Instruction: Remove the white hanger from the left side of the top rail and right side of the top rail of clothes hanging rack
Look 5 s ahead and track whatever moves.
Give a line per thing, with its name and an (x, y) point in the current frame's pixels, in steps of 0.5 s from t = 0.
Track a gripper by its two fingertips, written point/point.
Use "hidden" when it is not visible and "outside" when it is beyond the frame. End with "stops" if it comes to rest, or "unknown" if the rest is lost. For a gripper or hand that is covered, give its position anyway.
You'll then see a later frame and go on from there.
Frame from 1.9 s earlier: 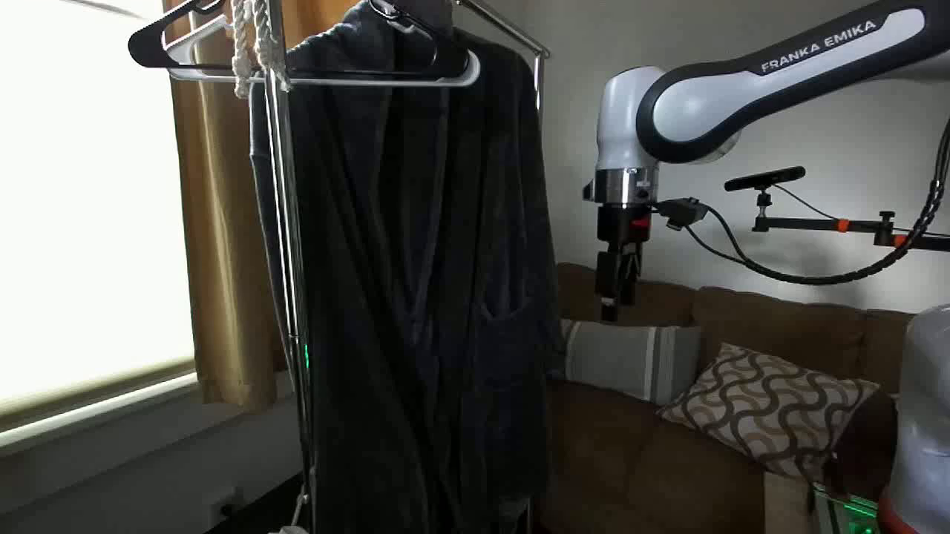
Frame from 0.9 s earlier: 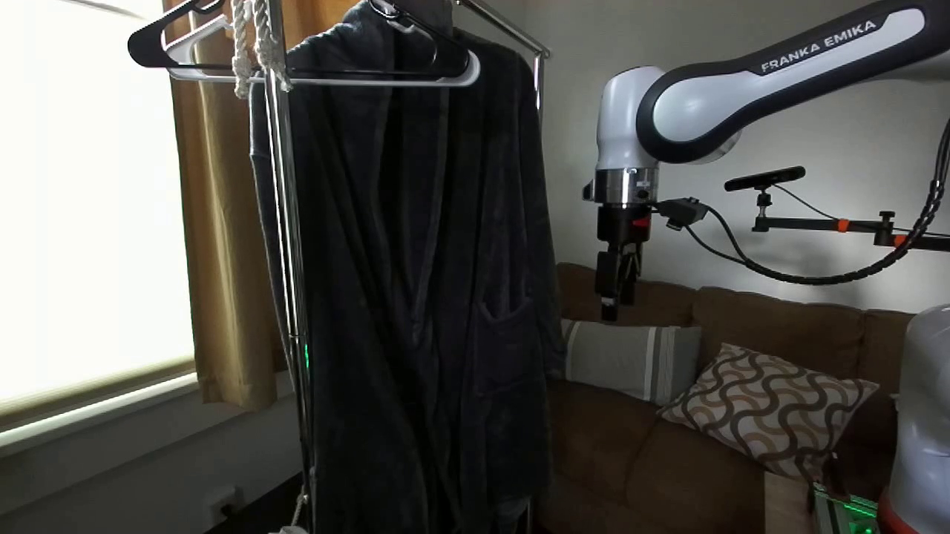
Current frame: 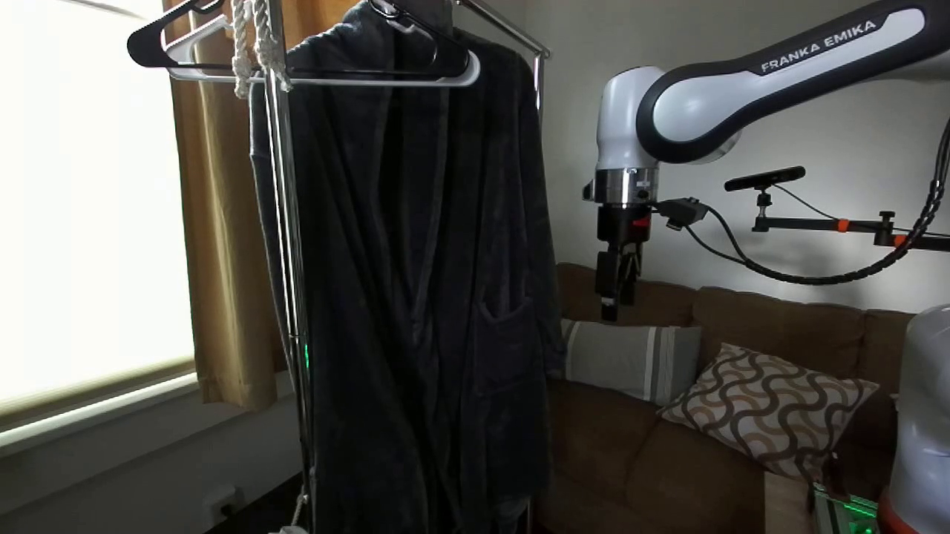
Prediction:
gripper: (626, 305)/(611, 320) (579, 264)/(565, 276) (559, 151)/(556, 155) (544, 78)/(541, 75) (526, 33)/(518, 22) (487, 23)/outside (478, 34)/(462, 8) (467, 54)/(447, 30) (455, 53)/(437, 26) (454, 50)/(437, 21) (454, 59)/(436, 33)

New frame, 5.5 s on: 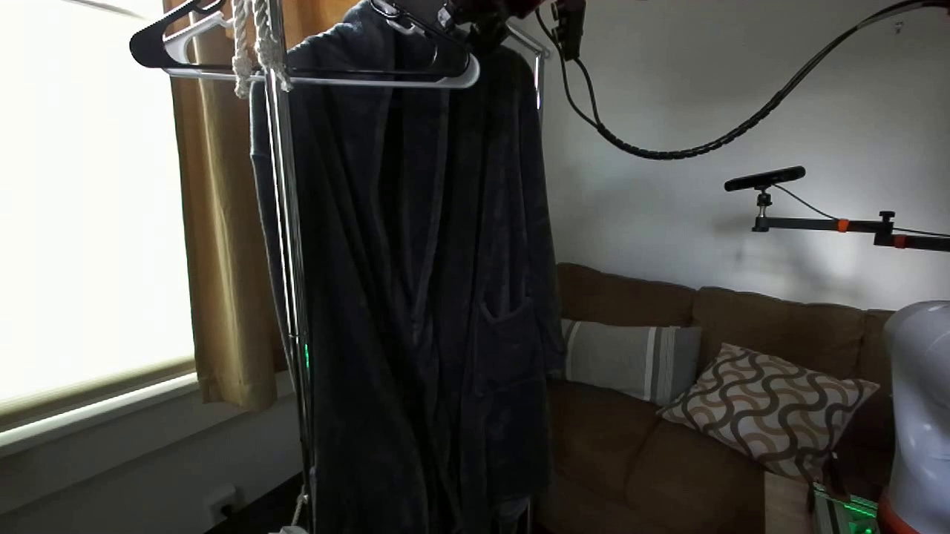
white plastic hanger: (321, 40) (324, 41) (330, 33) (330, 26) (334, 17) (352, 10) (397, 25) (442, 39) (500, 121) (549, 228) (594, 262)
gripper: (449, 68)/(430, 43) (458, 82)/(444, 61) (447, 69)/(431, 46) (421, 74)/(414, 67) (417, 30)/(416, 29) outside outside outside (563, 96)/(563, 96) (617, 206)/(617, 206) (636, 228)/(636, 228)

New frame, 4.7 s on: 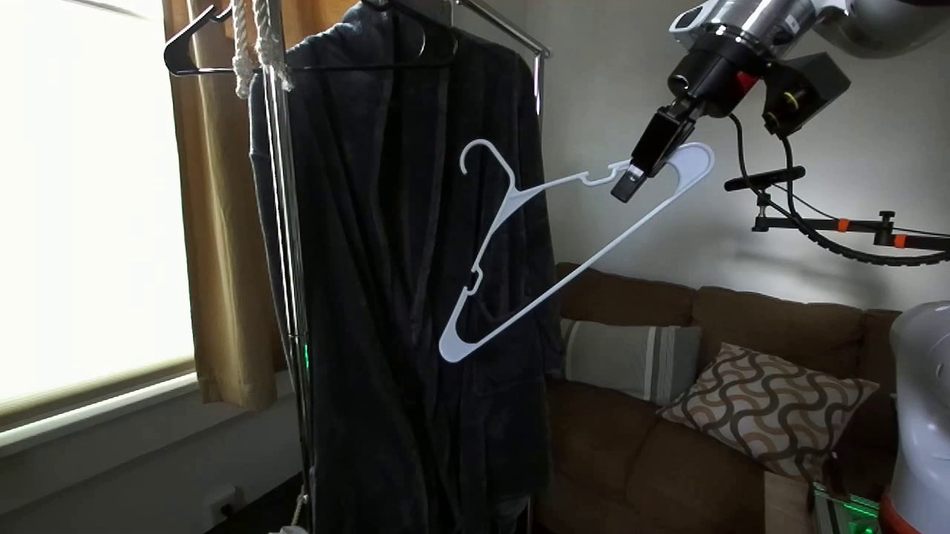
white plastic hanger: (558, 239) (626, 283) (663, 271) (662, 238) (654, 171) (623, 116) (592, 67) (567, 31) (564, 46) (562, 61) (561, 76)
gripper: (615, 201)/(614, 201) (673, 247)/(672, 247) (702, 238)/(701, 239) (695, 211)/(693, 212) (684, 144)/(683, 144) (661, 101)/(660, 101) (650, 47)/(649, 47) (589, 30)/(588, 30) (583, 44)/(582, 43) (596, 59)/(596, 58) (590, 68)/(589, 67)

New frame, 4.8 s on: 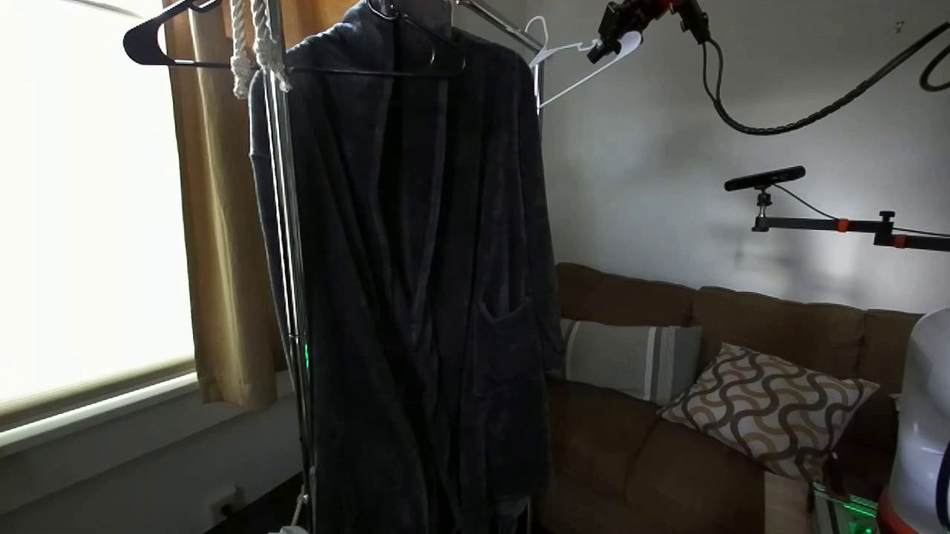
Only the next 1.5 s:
white plastic hanger: (561, 70) (560, 85) (537, 104) (540, 104)
gripper: (592, 62)/(591, 62) (588, 75)/(587, 75) (597, 72)/(584, 64) (618, 85)/(599, 77)

